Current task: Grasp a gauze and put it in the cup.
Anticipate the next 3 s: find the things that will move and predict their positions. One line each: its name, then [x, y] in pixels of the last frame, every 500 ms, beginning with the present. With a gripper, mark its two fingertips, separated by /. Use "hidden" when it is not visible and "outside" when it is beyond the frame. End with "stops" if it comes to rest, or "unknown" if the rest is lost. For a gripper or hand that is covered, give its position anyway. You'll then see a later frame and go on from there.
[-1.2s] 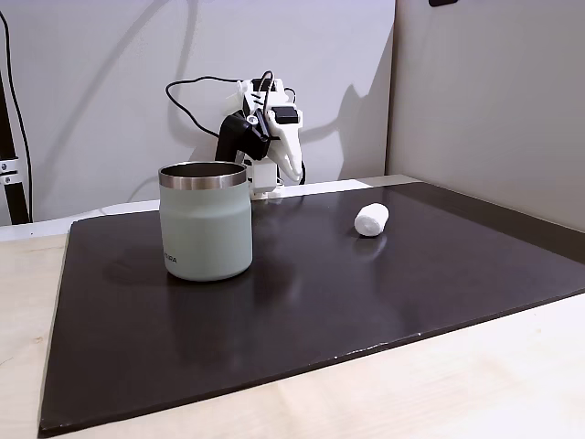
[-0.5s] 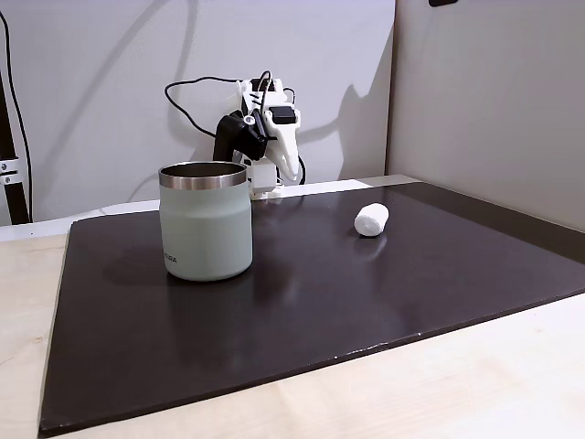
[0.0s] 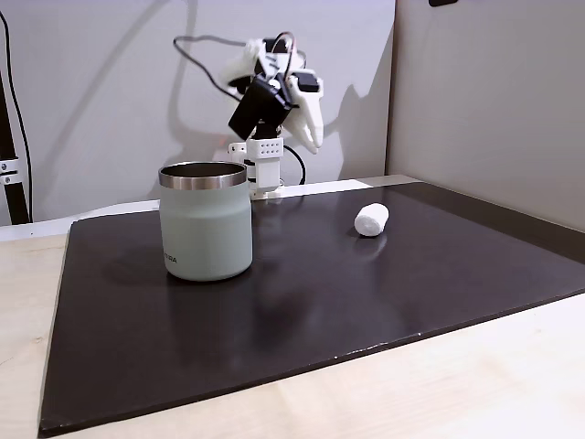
white gauze roll: [371, 219] [371, 219] [371, 219] [360, 185] [346, 142] [275, 106] [202, 92]
white robot gripper: [314, 153]/[319, 147] [339, 178]/[371, 170] [353, 215]/[391, 212] [347, 192]/[380, 192] [337, 153]/[364, 155] [272, 117]/[289, 120] [203, 103]/[211, 106]

